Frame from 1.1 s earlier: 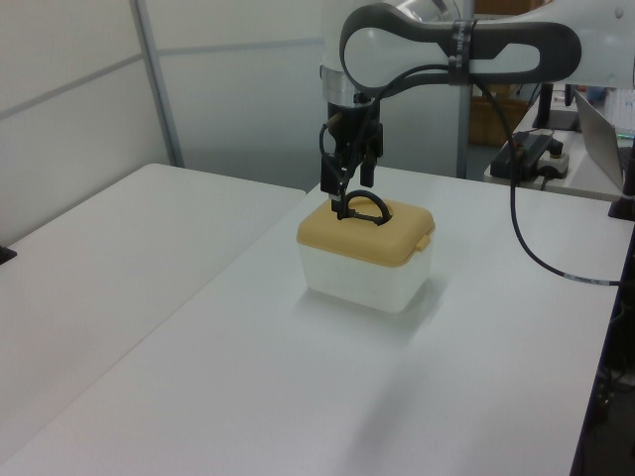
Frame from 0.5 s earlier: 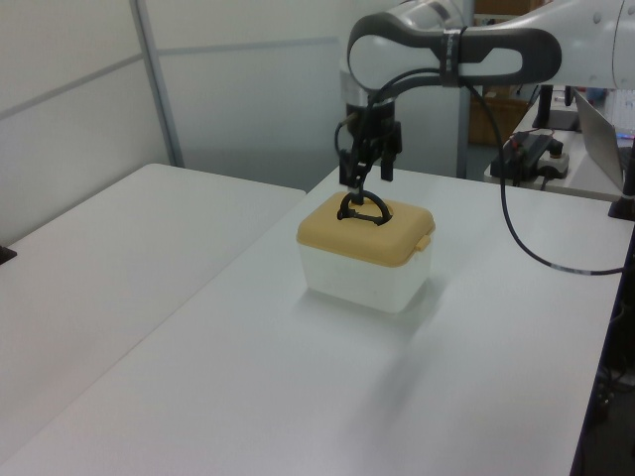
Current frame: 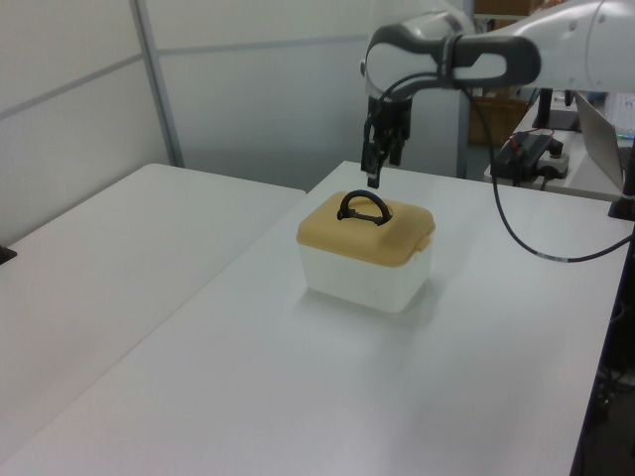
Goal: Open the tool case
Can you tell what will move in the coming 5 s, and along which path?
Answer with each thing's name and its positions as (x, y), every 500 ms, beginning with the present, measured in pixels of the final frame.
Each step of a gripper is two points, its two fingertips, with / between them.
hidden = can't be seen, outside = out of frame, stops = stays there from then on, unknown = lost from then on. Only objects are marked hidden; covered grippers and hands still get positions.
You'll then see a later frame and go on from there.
yellow case lid with black handle: (366, 227) (366, 227) (366, 227) (365, 228) (365, 220) (362, 211) (328, 253) (313, 316) (305, 353) (299, 378) (299, 382)
gripper: (396, 164)/(376, 186) (381, 183)/(363, 204) (371, 197)/(363, 207) (366, 205)/(364, 208) (366, 196)/(363, 199) (364, 185)/(361, 188) (329, 224)/(326, 227) (314, 283)/(311, 287) (309, 322)/(307, 325) (297, 350)/(295, 354) (298, 352)/(295, 357)

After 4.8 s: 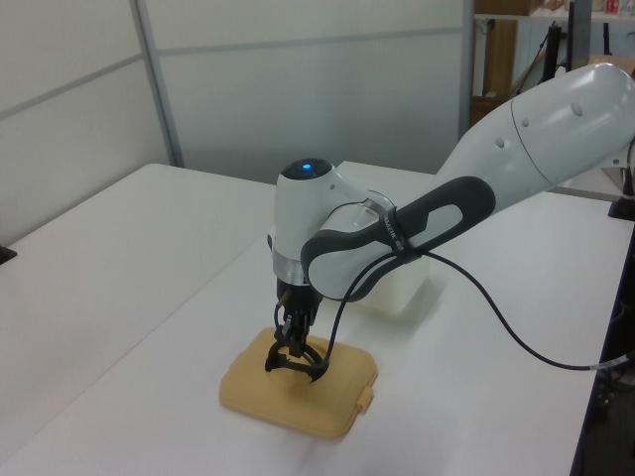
gripper: (298, 352)/(295, 356) (298, 337)/(286, 353) (329, 242)/(302, 269) (386, 186)/(362, 211) (384, 185)/(360, 203) (377, 191)/(351, 209) (373, 194)/(347, 213) (361, 207)/(336, 227) (362, 199)/(335, 218) (366, 187)/(339, 205) unknown

